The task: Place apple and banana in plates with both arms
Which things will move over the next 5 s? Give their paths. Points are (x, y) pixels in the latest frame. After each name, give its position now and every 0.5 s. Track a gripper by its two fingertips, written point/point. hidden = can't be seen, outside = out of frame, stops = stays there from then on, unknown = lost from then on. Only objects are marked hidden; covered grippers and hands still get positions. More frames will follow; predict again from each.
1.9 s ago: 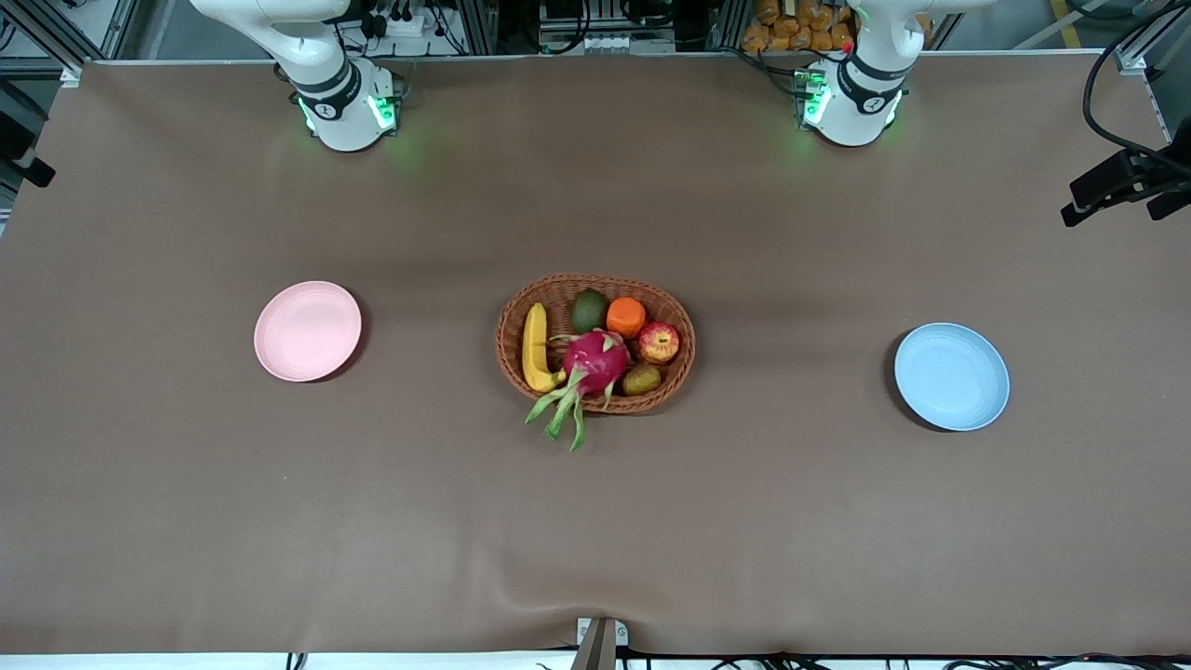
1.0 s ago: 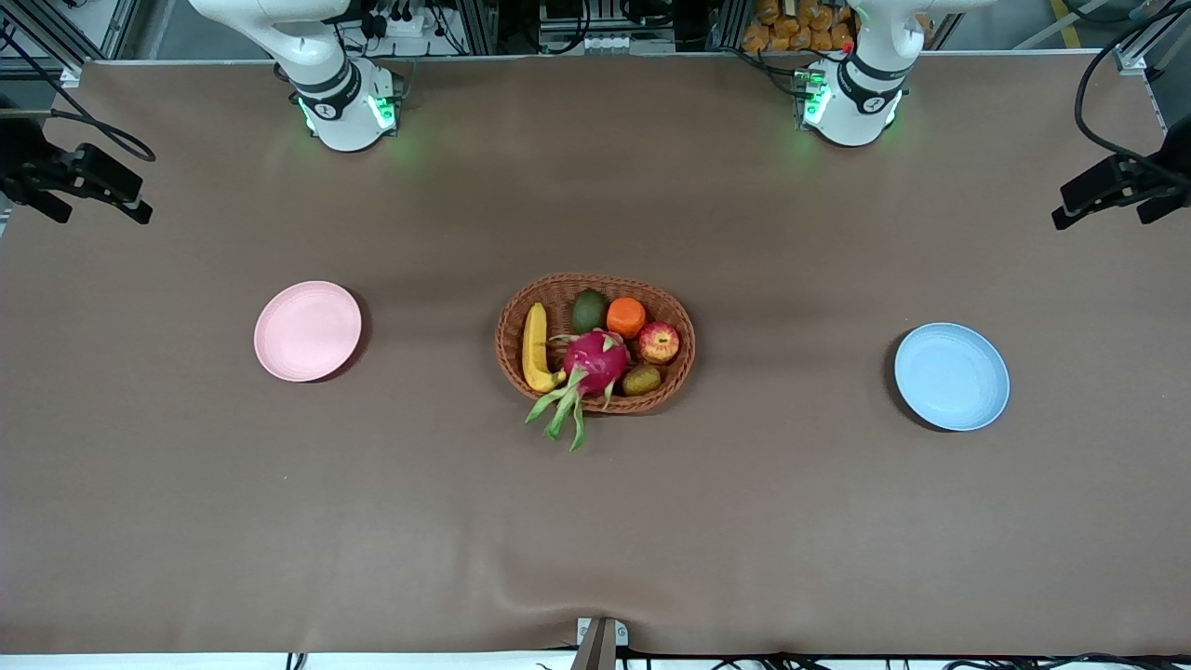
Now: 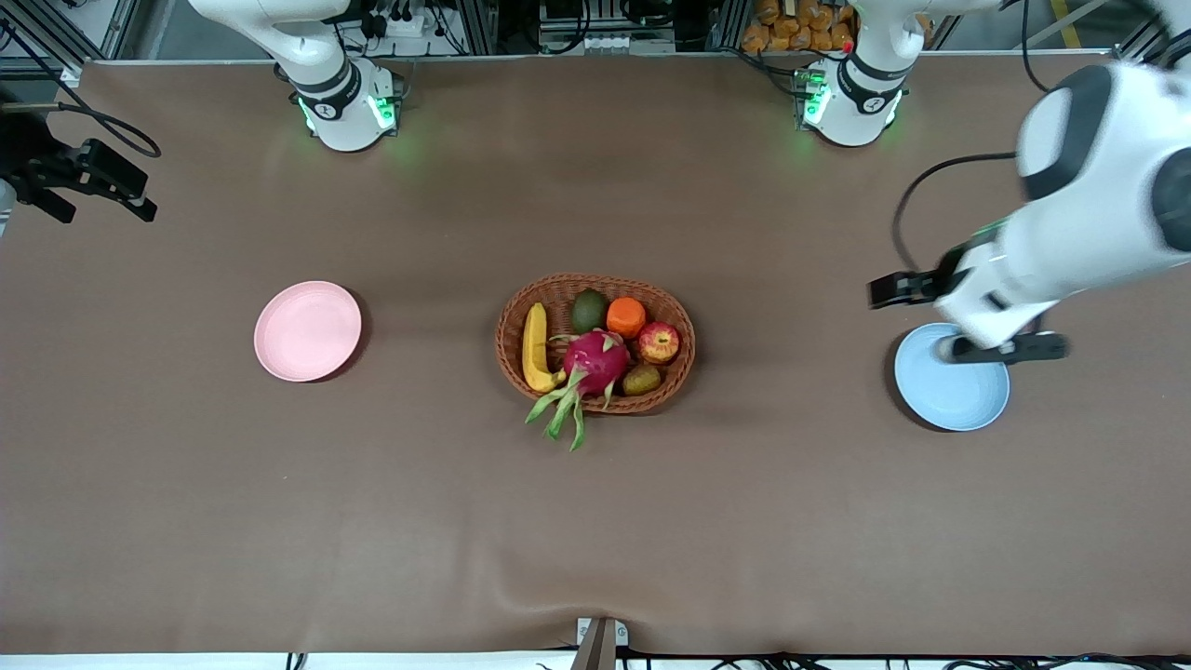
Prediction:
robot's left gripper: (875, 302)/(940, 299) (754, 344)/(810, 332) (688, 362)/(740, 346) (665, 361)/(712, 338) (641, 358)/(685, 334) (634, 355)/(676, 330) (634, 355)/(676, 330) (632, 355)/(674, 330) stops
robot's right gripper: (77, 217)/(152, 215) (73, 220)/(148, 218) (67, 221)/(143, 220) (60, 224)/(136, 221) (58, 226)/(134, 224) (63, 227)/(138, 226) (116, 251)/(184, 250) (167, 286)/(235, 281) (305, 341)/(366, 341) (327, 371)/(388, 368) (361, 389)/(421, 384)

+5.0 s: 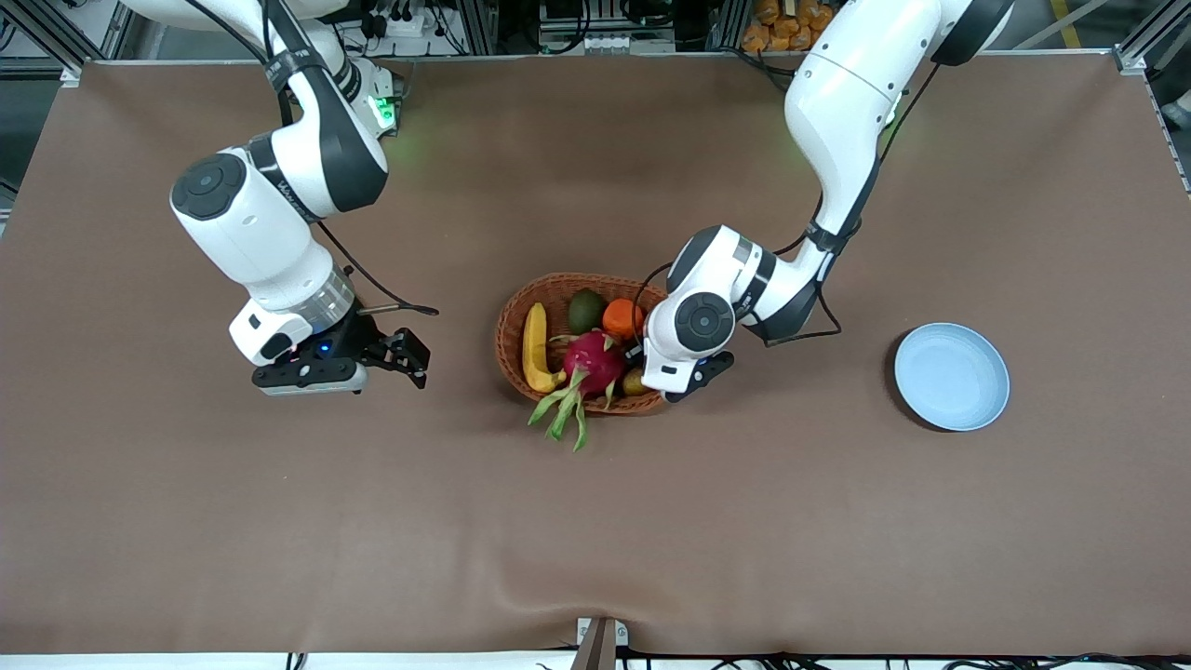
robot's left gripper: (636, 347)/(666, 327) (647, 335)/(679, 314) (727, 336)/(764, 315) (850, 365)/(892, 351) (936, 368)/(977, 363) (942, 359)/(980, 357) (955, 355)/(991, 354) (945, 357)/(982, 357) (942, 367)/(992, 368) (977, 370)/(1034, 373) (994, 380)/(1055, 383)
robot's right gripper: (361, 389)/(420, 384) (348, 375)/(410, 368) (381, 396)/(442, 380) (442, 412)/(496, 382) (498, 400)/(536, 373) (523, 383)/(554, 358) (535, 378)/(556, 360) (542, 388)/(562, 371) (541, 394)/(562, 376) stops

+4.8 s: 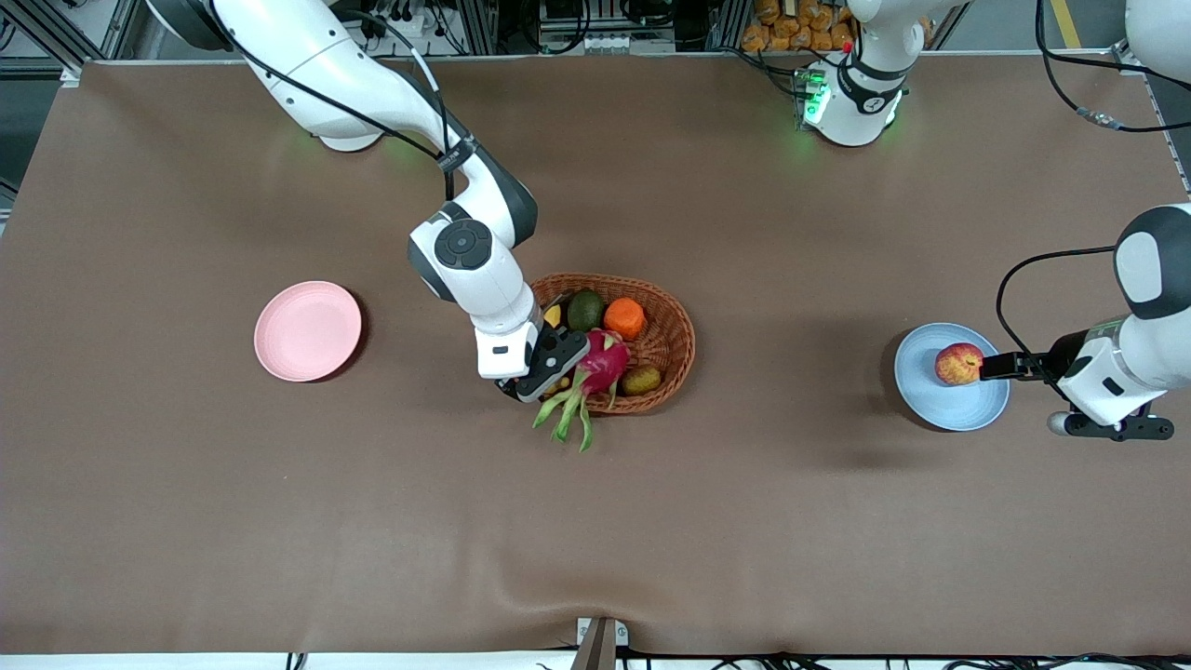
yellow banana: (545, 350) (550, 348) (556, 346) (558, 346) (528, 318) (404, 287) (349, 287) (314, 295) (314, 307) (316, 324) (320, 325)
robot's left gripper: (987, 375)/(1046, 377) (999, 381)/(1061, 386) (1026, 386)/(1102, 392) (1057, 329)/(1131, 326) (1083, 249)/(1158, 238) (1091, 197)/(1168, 185) (1099, 210)/(1178, 197) (1089, 215)/(1165, 204) (1085, 217)/(1161, 205) stops
robot's right gripper: (540, 398)/(563, 377) (542, 397)/(562, 380) (548, 396)/(559, 387) (548, 400)/(559, 390) (517, 373)/(528, 363) (391, 347)/(405, 337) (282, 345)/(295, 336) (278, 342)/(291, 335) (273, 353)/(287, 347) (272, 361)/(286, 357) (272, 362)/(285, 357)

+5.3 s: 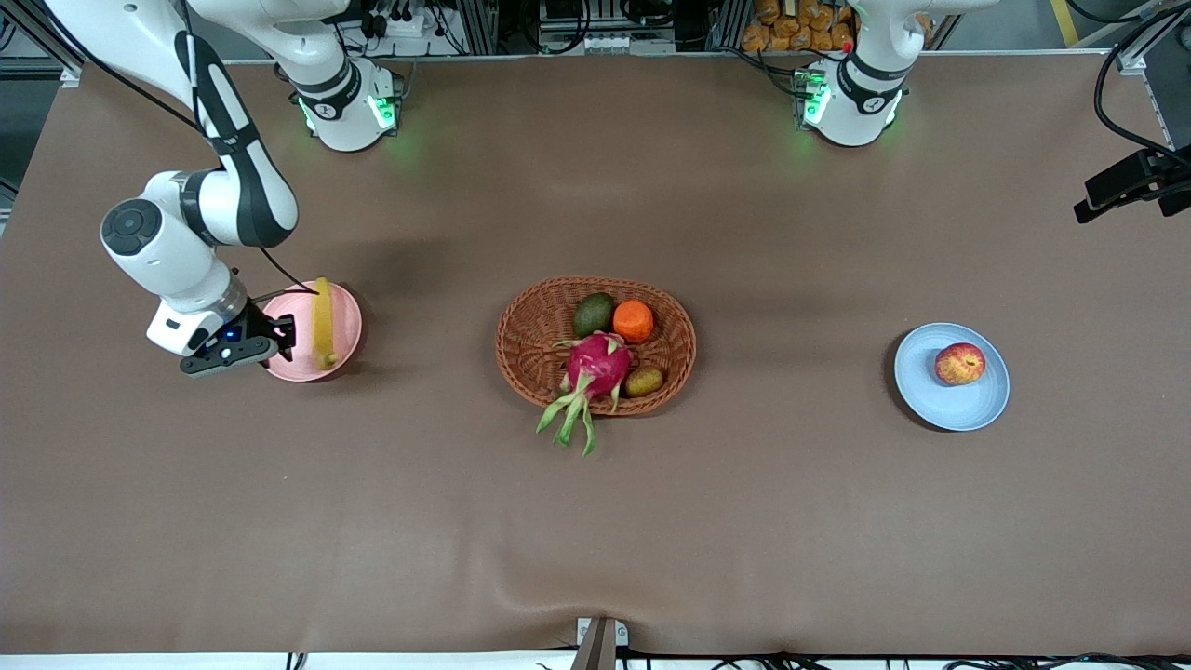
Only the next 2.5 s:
robot's right gripper: (266, 363)/(286, 357) (228, 380)/(282, 365) (193, 371)/(252, 348) (140, 344)/(209, 324) (98, 288)/(174, 279) (14, 209)/(96, 209)

